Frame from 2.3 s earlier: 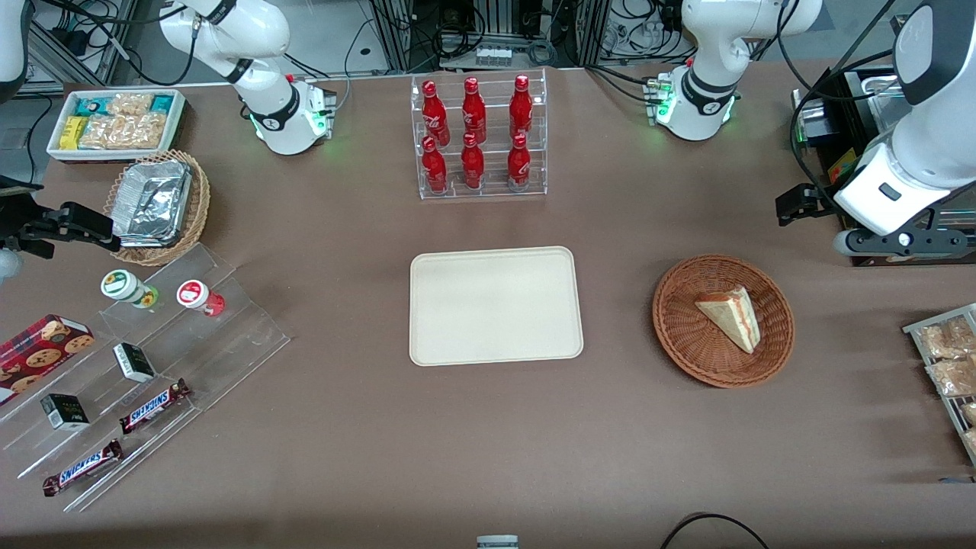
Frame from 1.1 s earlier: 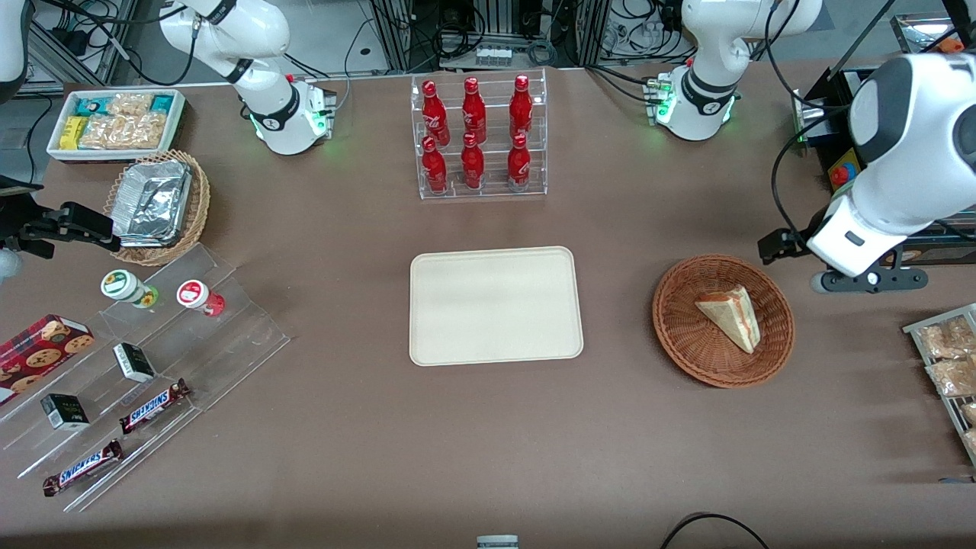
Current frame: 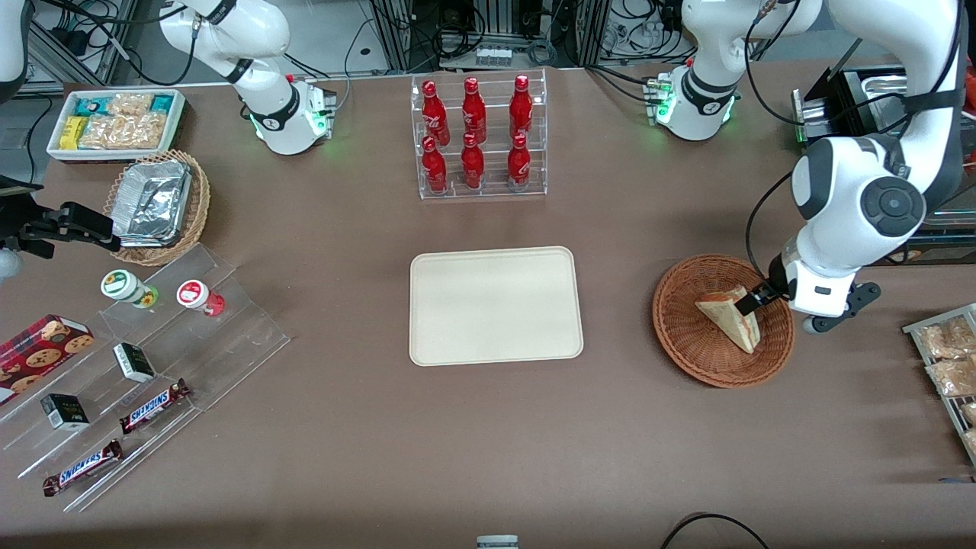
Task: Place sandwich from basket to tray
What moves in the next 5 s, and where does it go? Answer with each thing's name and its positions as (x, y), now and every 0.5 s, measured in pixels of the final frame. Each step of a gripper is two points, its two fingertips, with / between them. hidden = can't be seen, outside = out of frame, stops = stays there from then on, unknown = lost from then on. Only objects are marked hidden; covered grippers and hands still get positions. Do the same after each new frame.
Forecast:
triangular sandwich: (734, 316) (734, 316) (734, 316) (734, 316) (734, 316) (738, 313) (720, 312) (649, 311) (578, 309) (517, 305) (505, 306)
gripper: (743, 309)/(779, 285) (733, 311)/(766, 286) (725, 311)/(758, 287) (721, 313)/(753, 290) (731, 308)/(746, 296) (738, 301)/(744, 297) (728, 300)/(734, 296) (651, 290)/(659, 288) (549, 282)/(556, 281) (508, 286)/(515, 285) (504, 293)/(510, 293)

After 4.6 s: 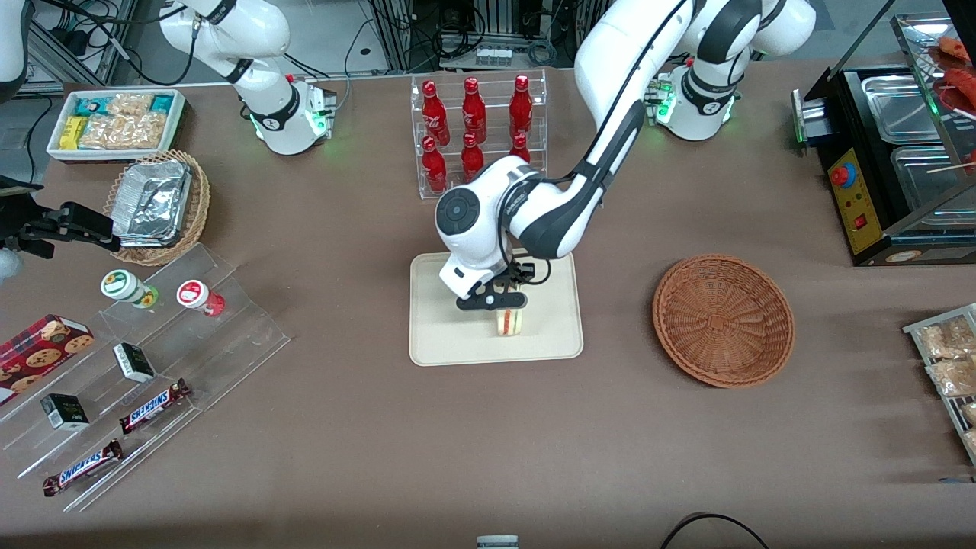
gripper: (508, 287)/(515, 287) (504, 294)/(510, 293) (501, 296)/(507, 295) (497, 293)/(503, 293) (489, 295)/(506, 294) (474, 296)/(513, 294) (466, 292)/(507, 290) (472, 279)/(519, 275) (508, 287)/(559, 278) (573, 305)/(626, 296) (664, 299)/(720, 295)

